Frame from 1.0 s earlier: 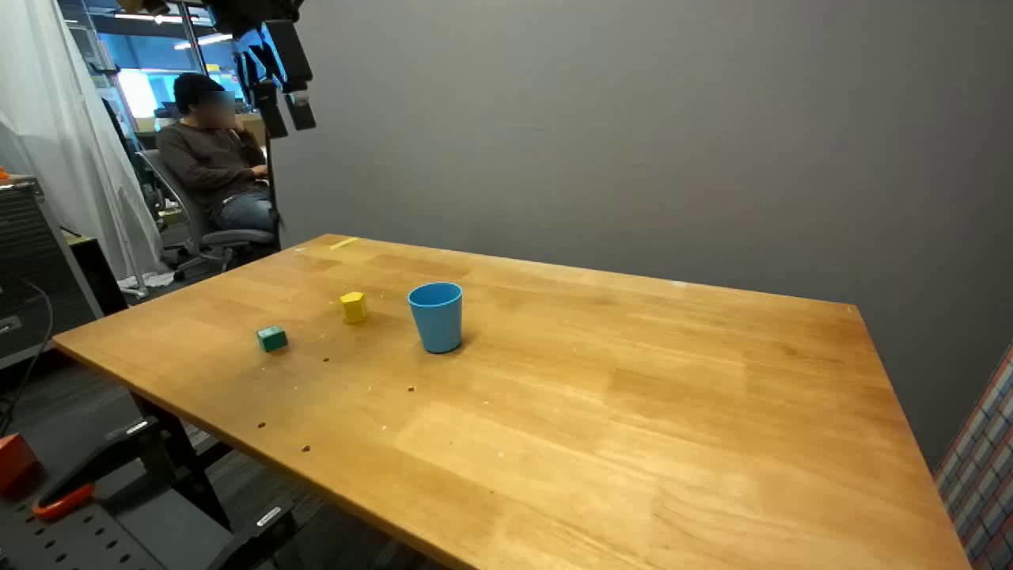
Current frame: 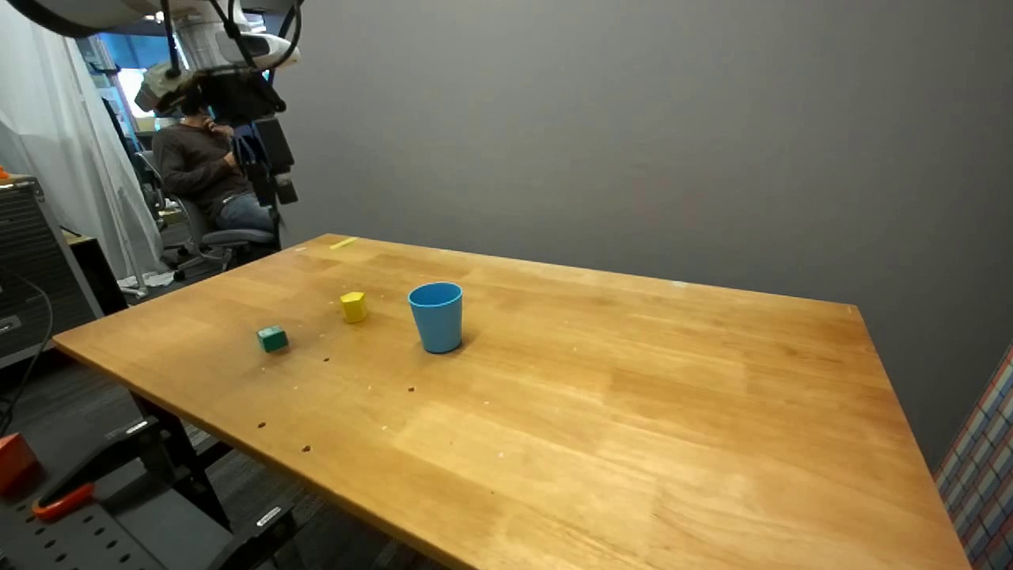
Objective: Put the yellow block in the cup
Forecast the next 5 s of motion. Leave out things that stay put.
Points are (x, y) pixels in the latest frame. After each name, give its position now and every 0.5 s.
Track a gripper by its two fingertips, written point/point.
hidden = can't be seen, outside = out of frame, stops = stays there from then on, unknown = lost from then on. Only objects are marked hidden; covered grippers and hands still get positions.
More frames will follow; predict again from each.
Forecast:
yellow block: (355, 307) (355, 307) (355, 307) (355, 299) (356, 291) (381, 222) (393, 255) (418, 267) (431, 269) hidden hidden
gripper: (291, 202)/(271, 205) (313, 262)/(294, 259) (343, 297)/(325, 289) (359, 316)/(345, 309) (364, 304)/(355, 300) (390, 228)/(385, 230) (396, 264)/(399, 266) (420, 283)/(426, 284) (433, 282)/(439, 282) (431, 271)/(440, 272) (386, 183)/(382, 188)

